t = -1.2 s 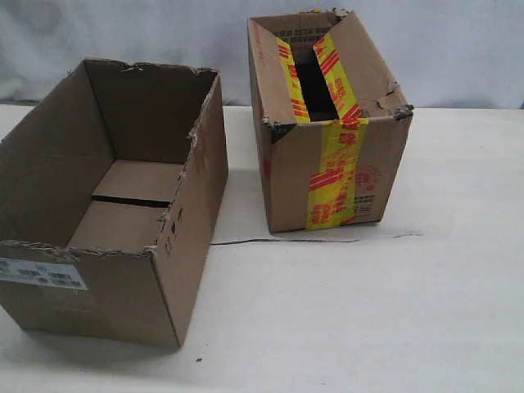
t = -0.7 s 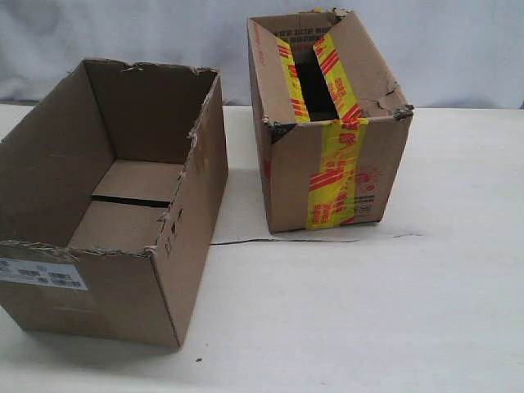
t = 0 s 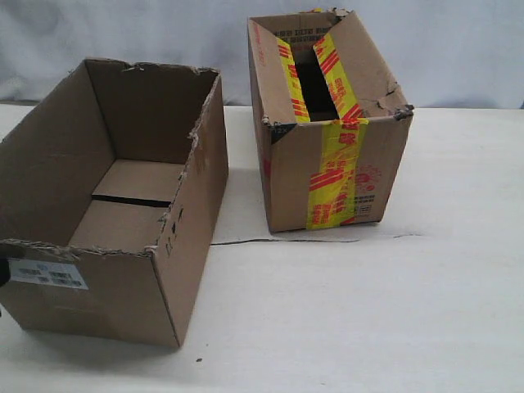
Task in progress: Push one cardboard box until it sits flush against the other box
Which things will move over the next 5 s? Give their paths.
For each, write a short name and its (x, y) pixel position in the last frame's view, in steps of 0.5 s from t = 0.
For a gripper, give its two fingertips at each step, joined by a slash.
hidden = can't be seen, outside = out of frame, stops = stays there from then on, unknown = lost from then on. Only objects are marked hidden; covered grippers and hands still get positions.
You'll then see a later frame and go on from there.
open cardboard box with white label: (105, 205) (115, 193) (135, 170) (168, 142) (178, 128) stops
robot's left gripper: outside (35, 271)/(35, 271) (83, 246)/(83, 246) (159, 215)/(159, 215) (189, 185)/(189, 185) (123, 181)/(123, 181) outside outside outside outside outside

